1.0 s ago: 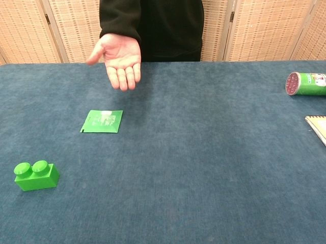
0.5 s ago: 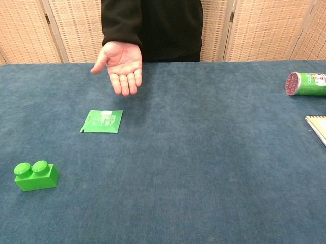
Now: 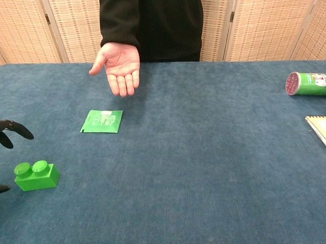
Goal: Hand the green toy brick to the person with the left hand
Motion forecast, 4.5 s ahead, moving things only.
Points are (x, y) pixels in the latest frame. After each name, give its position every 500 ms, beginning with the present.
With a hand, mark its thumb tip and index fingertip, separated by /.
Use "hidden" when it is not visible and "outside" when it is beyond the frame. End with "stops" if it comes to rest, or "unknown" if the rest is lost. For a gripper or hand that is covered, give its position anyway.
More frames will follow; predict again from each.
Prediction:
green toy brick: (37, 176) (37, 176) (37, 176) (33, 174) (36, 142) (97, 72) (126, 60) (133, 55) (127, 63) (124, 62)
five-fingered robot hand: (10, 188)/(33, 138) (40, 192)/(56, 152) (38, 189)/(46, 164) (35, 181)/(29, 163) (40, 150)/(31, 130) (99, 80)/(94, 56) (127, 67)/(127, 46) (130, 55)/(134, 40) (117, 50)/(143, 3) (16, 70)/(7, 19)
human hand: (90, 74)/(116, 95) (89, 75)/(115, 96) (88, 81)/(112, 101) (81, 82)/(105, 103) (83, 84)/(105, 104) (89, 81)/(112, 101) (96, 82)/(120, 97) (100, 77)/(126, 81) (106, 78)/(127, 79) (103, 77)/(123, 79)

